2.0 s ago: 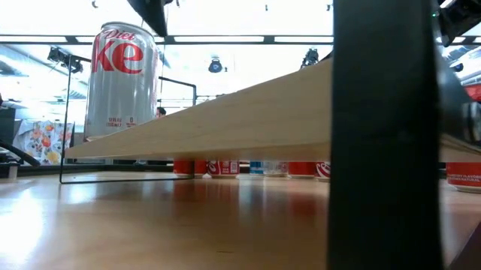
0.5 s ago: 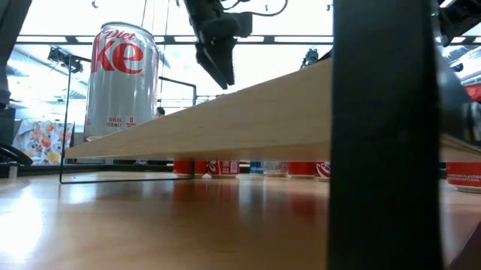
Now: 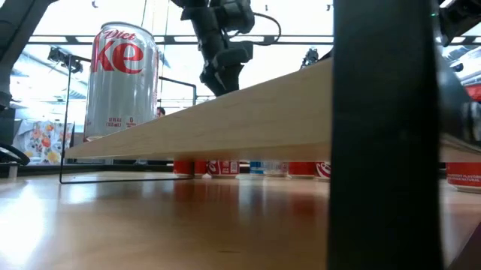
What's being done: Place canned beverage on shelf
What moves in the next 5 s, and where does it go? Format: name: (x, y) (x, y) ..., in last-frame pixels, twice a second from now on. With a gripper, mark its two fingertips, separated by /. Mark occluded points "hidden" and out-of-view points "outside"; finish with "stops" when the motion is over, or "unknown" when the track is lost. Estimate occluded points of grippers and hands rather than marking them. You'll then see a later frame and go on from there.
red Coca-Cola can: (223, 149) (223, 149) (223, 149) (222, 149) (222, 149) (230, 130) (239, 92) (234, 63) (228, 35) (210, 23) (183, 34)
robot's left gripper: (229, 107)/(239, 104) (235, 116)/(241, 115) (227, 123)/(234, 121) (223, 134)/(229, 133) (224, 134)/(230, 133) (232, 122)/(239, 117) (241, 81)/(249, 68) (234, 54)/(247, 29) (215, 27)/outside outside (151, 17)/outside
robot's right gripper: (313, 63)/(320, 69) (313, 63)/(320, 69) (313, 63)/(320, 69) (313, 63)/(320, 69) (313, 63)/(320, 69) (313, 63)/(320, 69) (313, 64)/(320, 70) (314, 64)/(320, 70) (311, 56)/(319, 63) (312, 45)/(317, 53) (314, 38)/(316, 46)

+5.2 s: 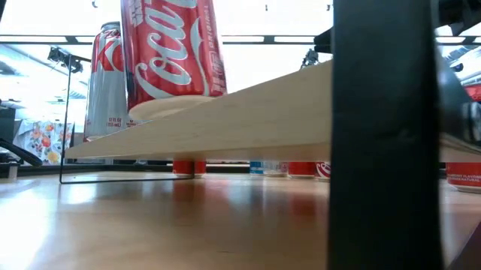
red Coca-Cola can: (171, 43) (140, 50) (133, 55) (136, 57) (145, 55) (145, 55) (140, 52) (137, 63) stops
robot's left gripper: (145, 22)/outside (123, 30)/(180, 10) (119, 33)/(173, 19) (125, 37)/(178, 24) (131, 35)/(185, 17) (130, 35)/(183, 17) (124, 34)/(182, 15) (125, 35)/(182, 14) (127, 36)/(183, 16) (140, 38)/(191, 18) (185, 36)/(231, 14)

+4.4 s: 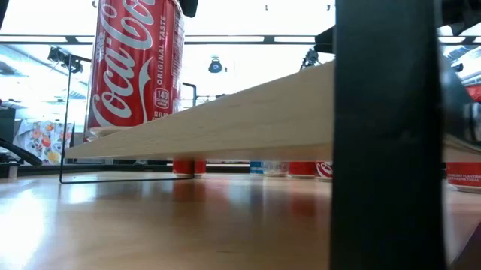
robot's left gripper: (138, 37)/(189, 17) (168, 39)/(215, 18) (218, 17)/outside (228, 34)/(248, 34) (246, 63)/(251, 72) (243, 50)/(244, 51) (220, 33)/(222, 33) (203, 23)/(204, 19) outside outside outside
robot's right gripper: (316, 34)/(316, 44) (316, 35)/(316, 44) (316, 35)/(316, 45) (328, 27)/(324, 40) (346, 37)/(345, 53) (314, 58)/(321, 67) (295, 82)/(306, 85) (302, 73)/(313, 78) (308, 86)/(326, 92) (318, 104)/(332, 103) (324, 107)/(338, 109)

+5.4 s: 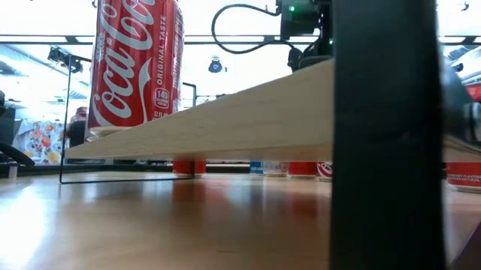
red Coca-Cola can: (335, 146) (334, 146) (331, 140) (293, 76) (247, 43) (240, 52) (233, 61) (229, 69) (233, 77) (226, 74) (228, 73)
robot's right gripper: (324, 118)/(341, 120) (330, 155)/(347, 155) (326, 144)/(341, 144) (280, 67)/(299, 86) (235, 36)/(260, 64) (222, 61)/(249, 84) (216, 61)/(246, 84) (215, 64)/(245, 84) (222, 88)/(250, 104) (212, 59)/(246, 90) (223, 14)/(254, 53)

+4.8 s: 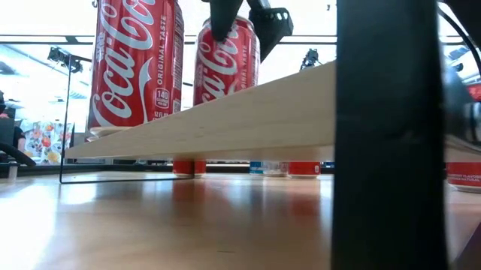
robot's left gripper: outside outside outside outside outside outside outside outside (130, 5)/outside stops
robot's right gripper: (217, 32)/(251, 68) outside/(258, 29) (258, 58)/(275, 63) (259, 90)/(272, 88) (262, 98)/(277, 96) (265, 109)/(279, 105) (262, 109)/(277, 105) (268, 110)/(283, 106) (268, 119)/(283, 114) (266, 123)/(284, 122) (273, 144)/(292, 143)

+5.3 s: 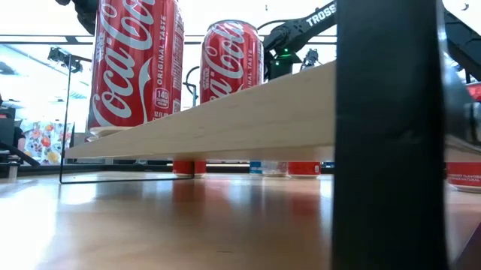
silver Diet Coke can: (274, 153) (275, 151) hidden (250, 84) (223, 62) (217, 43) (218, 38) (220, 61) (219, 76) (221, 79) (217, 76)
robot's left gripper: (132, 7)/outside (132, 6)/outside (134, 9)/outside outside outside outside outside stops
robot's right gripper: (268, 146)/(285, 145) (270, 143)/(285, 142) (254, 108)/(271, 112) (237, 78)/(257, 91) (212, 41)/(237, 64) (205, 14)/(230, 44) outside/(232, 22) (209, 48)/(234, 68) (207, 61)/(226, 81) (208, 72)/(222, 92) (204, 69)/(217, 91)

